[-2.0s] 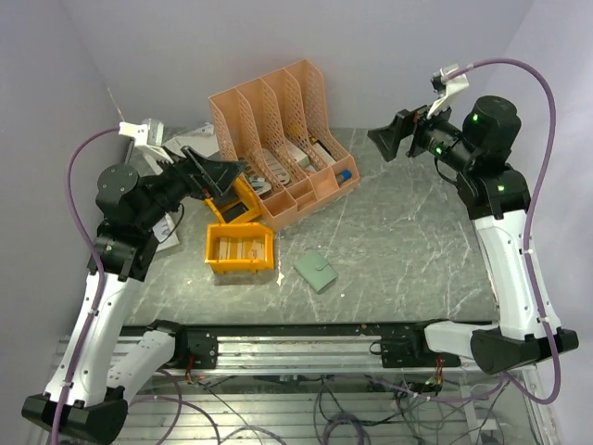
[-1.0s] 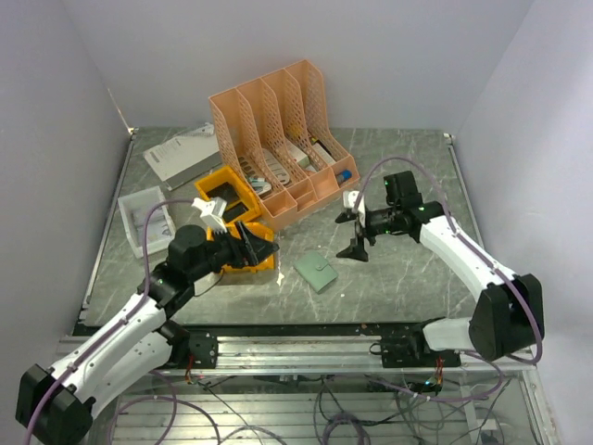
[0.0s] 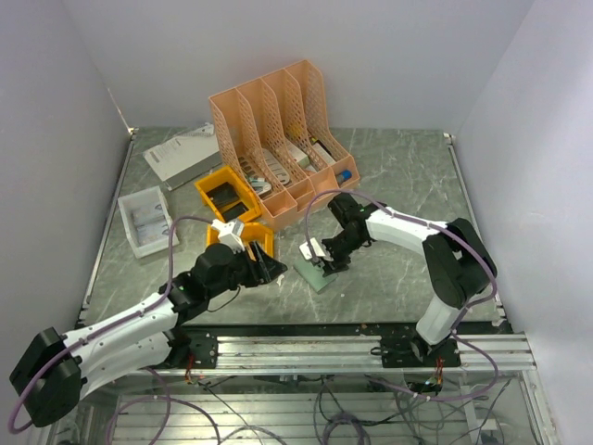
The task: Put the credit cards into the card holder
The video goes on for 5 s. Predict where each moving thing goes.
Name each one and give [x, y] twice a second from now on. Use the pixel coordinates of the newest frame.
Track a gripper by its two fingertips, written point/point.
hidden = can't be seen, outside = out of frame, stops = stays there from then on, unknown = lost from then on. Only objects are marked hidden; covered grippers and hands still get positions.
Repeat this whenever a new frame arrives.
robot's left gripper: [272, 268]/[285, 265] [276, 270]/[288, 268] [279, 273]/[291, 271] [290, 279]/[298, 279] [305, 267]/[309, 267] [306, 265]/[308, 264] stops
robot's right gripper: [323, 276]/[316, 265] [321, 275]/[316, 265] [318, 269]/[316, 265] [319, 256]/[319, 255] [325, 266]/[322, 255] [322, 270]/[319, 259] [317, 268]/[314, 259] [317, 264]/[316, 260] [322, 247]/[322, 246] [323, 261]/[320, 252] [320, 257]/[319, 252]

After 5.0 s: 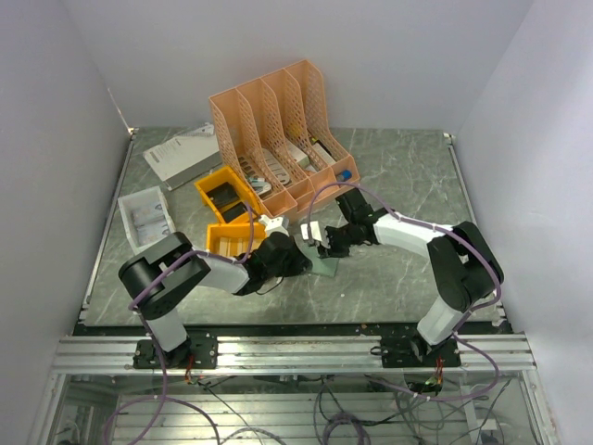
green card holder: [319, 261] [320, 258] [319, 253] [318, 249] [317, 250] [315, 256] [317, 258] [336, 251] [347, 249] stops
robot's left gripper: [310, 264]/[310, 264] [311, 264]/[311, 264] [306, 264]/[310, 263] [292, 260]/[307, 259] [289, 260]/[305, 256] [290, 263]/[306, 258] [303, 252]/[309, 251] [333, 245]/[340, 245] [350, 247]/[358, 247] [350, 236]/[359, 237] [321, 243]/[334, 243]
robot's right gripper: [320, 256]/[319, 252] [320, 249]/[320, 247] [322, 234]/[322, 233] [331, 225]/[331, 224] [328, 233]/[328, 232] [329, 232]/[329, 231] [341, 229]/[341, 228] [368, 235]/[368, 233] [377, 215]/[379, 208] [370, 238]/[370, 237] [371, 238]/[371, 237]

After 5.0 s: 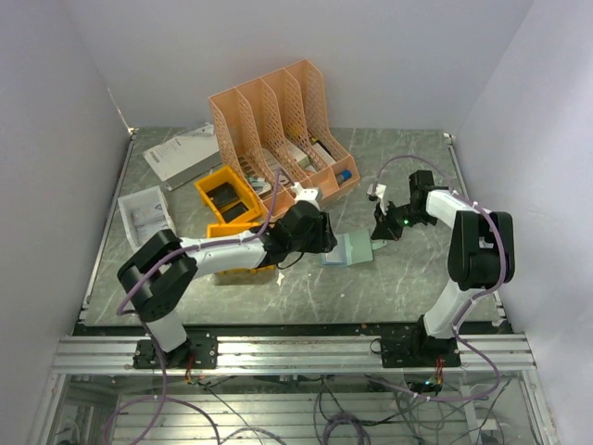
green card holder: [347, 249] [347, 249] [347, 249] [347, 249] [351, 248] [356, 247] [359, 247] stops
robot's left gripper: [323, 241]/[336, 242] [315, 254]/[330, 255] [322, 254]/[335, 254] [324, 254]/[338, 254] [334, 251]/[347, 251] [351, 244]/[363, 244] [371, 242]/[382, 242] [369, 242]/[380, 242] [348, 239]/[362, 240] [341, 248]/[356, 248] [342, 248]/[358, 248]
robot's right gripper: [371, 238]/[372, 237] [370, 240]/[370, 239] [369, 240]/[369, 239] [369, 240]/[369, 240] [369, 241]/[369, 240] [370, 235]/[371, 233] [384, 225]/[386, 223] [383, 222]/[384, 221] [371, 239]/[371, 239] stops

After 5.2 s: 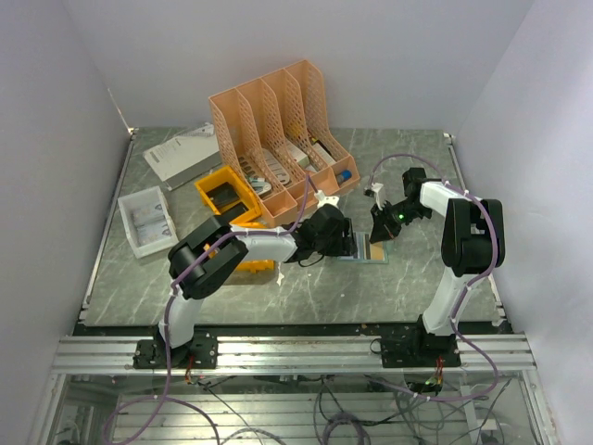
robot's left gripper: [340, 249]/[356, 249] [340, 250]/[357, 250] [346, 250]/[362, 251] [352, 246]/[364, 246] [357, 242]/[365, 243] [353, 245]/[358, 245] [345, 238]/[356, 239] [355, 246]/[371, 248] stops

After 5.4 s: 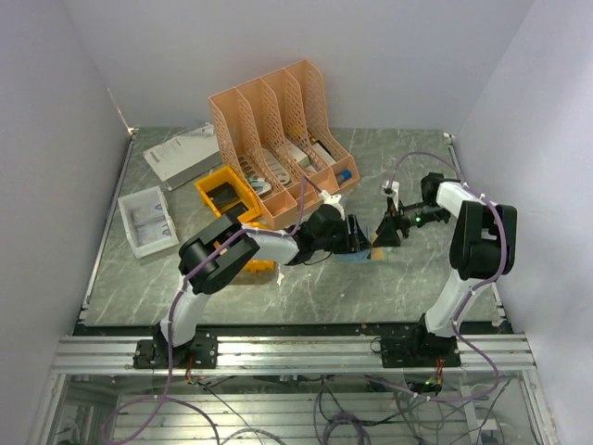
yellow bin with tan cards: [240, 248] [240, 248] [240, 248] [240, 248] [240, 248] [240, 248] [240, 248] [240, 248] [240, 256] [239, 267] [235, 273]
robot's left gripper: [357, 246]/[370, 245] [358, 245]/[370, 243] [352, 250]/[362, 249] [341, 240]/[348, 240] [319, 236]/[325, 237] [277, 225]/[296, 226] [231, 229]/[239, 228] [254, 253]/[254, 253] [257, 261]/[257, 261] [241, 278]/[241, 278] [222, 270]/[224, 269]
robot's right gripper: [373, 245]/[376, 233] [373, 265]/[377, 236] [380, 242]/[386, 215] [375, 229]/[376, 228] [360, 243]/[360, 242] [357, 240]/[358, 239] [347, 230]/[348, 223] [343, 231]/[344, 229] stops

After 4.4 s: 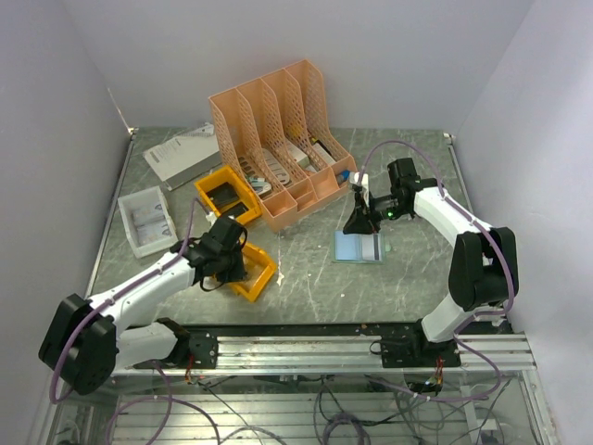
yellow bin with tan cards: [240, 266] [236, 272] [235, 273] [236, 273] [241, 269] [246, 264] [250, 261] [256, 261] [262, 261] stops
robot's left gripper: [245, 277]/[245, 277] [222, 270]/[224, 269] [231, 266]/[245, 263] [239, 274]/[253, 271] [257, 262]/[270, 259] [253, 253]/[268, 251] [252, 264]/[269, 262] [266, 262]/[278, 260] [284, 263]/[292, 261] [279, 264]/[289, 262] [283, 263]/[286, 263]

